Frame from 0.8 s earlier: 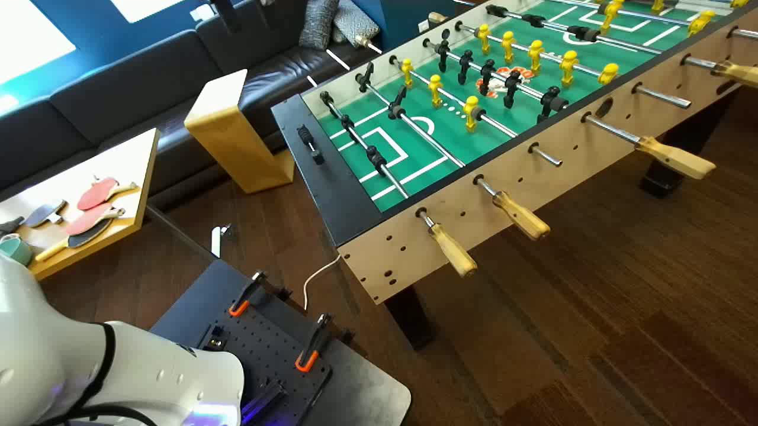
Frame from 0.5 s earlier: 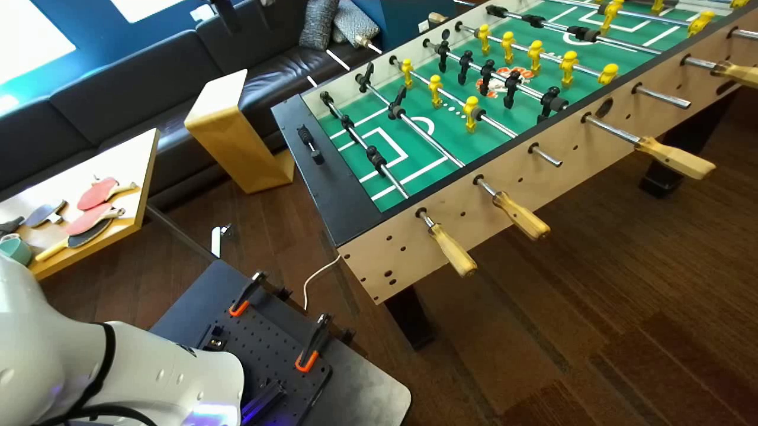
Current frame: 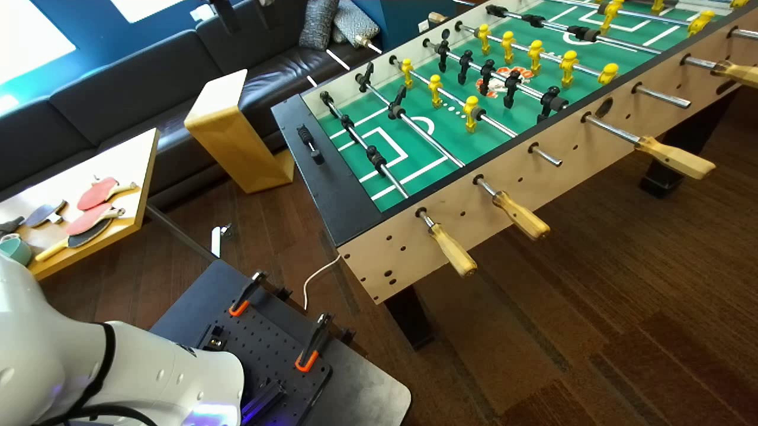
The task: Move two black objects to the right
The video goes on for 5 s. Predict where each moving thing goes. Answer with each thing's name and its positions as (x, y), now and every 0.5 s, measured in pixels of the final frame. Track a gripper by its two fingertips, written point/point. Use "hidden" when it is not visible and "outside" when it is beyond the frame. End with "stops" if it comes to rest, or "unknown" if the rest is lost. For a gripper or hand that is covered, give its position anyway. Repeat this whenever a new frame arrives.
gripper: (276, 26)/(238, 30) (245, 50)/(221, 44) (249, 72)/(233, 60) (250, 73)/(233, 62) (258, 82)/(241, 67) (277, 102)/(261, 83) (277, 102)/(262, 84) (274, 108)/(267, 100) (282, 110)/(281, 109) (285, 116)/(285, 116) (291, 122)/(290, 121)

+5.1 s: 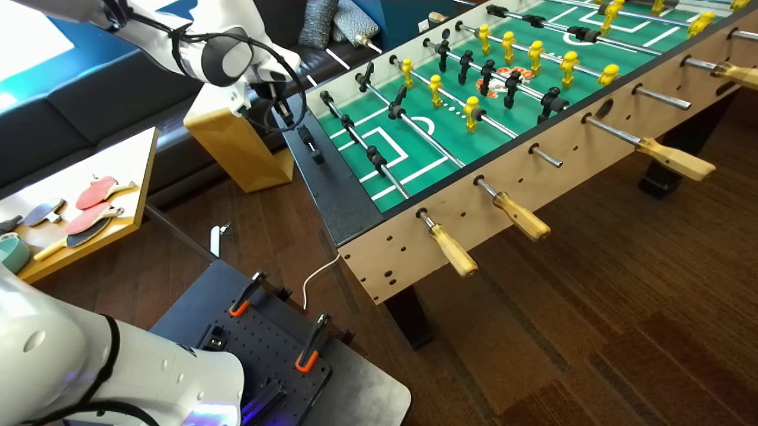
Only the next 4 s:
gripper: (291, 123)/(291, 123) (295, 129)/(295, 129) (302, 130)/(302, 129) (306, 128)/(306, 128) (312, 131)/(312, 131) (314, 135)/(314, 135) (318, 142)/(318, 142) (319, 144)/(319, 144) (307, 132)/(307, 132)

